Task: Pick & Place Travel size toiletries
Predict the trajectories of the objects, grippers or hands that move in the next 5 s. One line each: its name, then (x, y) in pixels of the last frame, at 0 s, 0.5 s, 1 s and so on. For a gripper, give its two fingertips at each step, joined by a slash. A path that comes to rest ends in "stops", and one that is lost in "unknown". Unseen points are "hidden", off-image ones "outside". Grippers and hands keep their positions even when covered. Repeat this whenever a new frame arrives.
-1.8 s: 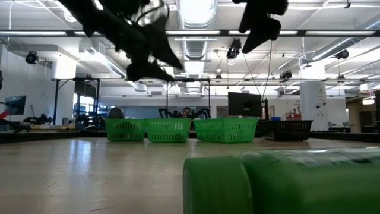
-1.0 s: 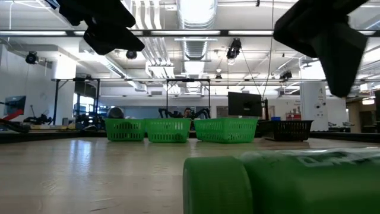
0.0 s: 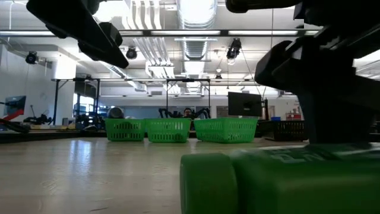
green toiletry bottle: (303, 182) (230, 87) (191, 9) (180, 2) (173, 1) (166, 10) (157, 43) (159, 73) (164, 101) (167, 124) hidden
robot's left gripper: (125, 66)/(110, 49) (127, 39)/(106, 13) outside outside outside/(174, 3) (178, 8)/(172, 14) (162, 45)/(164, 49) (159, 94)/(165, 93) (157, 106)/(165, 105) (160, 110)/(173, 108) (159, 58)/(168, 45)
robot's right gripper: outside/(340, 193) (268, 100)/(255, 109) (210, 6)/(209, 27) outside/(196, 15) outside/(192, 8) outside/(193, 16) (221, 7)/(232, 22) outside/(254, 9) (241, 5)/(255, 13) (244, 6)/(259, 16) outside/(262, 16)

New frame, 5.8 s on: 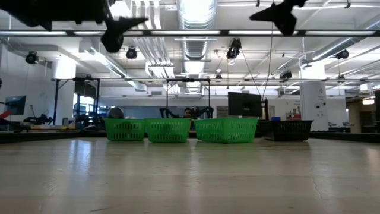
robot's left gripper: (148, 17)/outside (138, 35)/(138, 22) (119, 14)/(114, 1) (110, 24)/(108, 14) (106, 26)/(105, 16) (104, 27)/(103, 17) (89, 30)/(87, 21) (91, 64)/(89, 56) (90, 73)/(89, 63) (91, 83)/(89, 71) (88, 80)/(91, 73)
robot's right gripper: (251, 2)/(251, 20) (224, 43)/(228, 52) (226, 20)/(230, 26) (235, 37)/(239, 39) (236, 35)/(239, 37) (238, 39)/(239, 40) (239, 42)/(240, 42) (239, 42)/(241, 43) (238, 41)/(242, 44) (238, 42)/(243, 45) (239, 45)/(245, 49)

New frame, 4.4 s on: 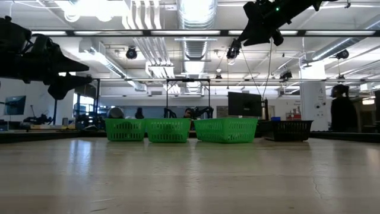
robot's left gripper: (90, 85)/(89, 73) (90, 81)/(90, 70) (42, 79)/(55, 87) (62, 80)/(73, 85) (60, 82)/(72, 87) (56, 83)/(70, 80) stops
robot's right gripper: (238, 42)/(242, 45) (238, 44)/(244, 48) (238, 45)/(245, 49) (238, 44)/(245, 50) (237, 44)/(246, 50) (236, 43)/(247, 51) (236, 43)/(247, 51) (236, 40)/(245, 47) (259, 17)/(264, 22) (314, 8)/(324, 7) (332, 34)/(347, 31)

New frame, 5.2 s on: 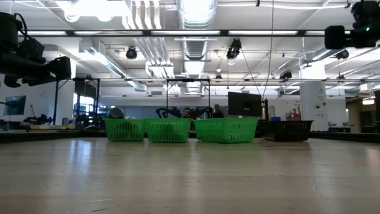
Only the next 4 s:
robot's right gripper: (328, 45)/(344, 44) (322, 65)/(340, 65) (319, 78)/(339, 77) (320, 73)/(337, 75) (319, 73)/(338, 76) (320, 73)/(337, 76) stops

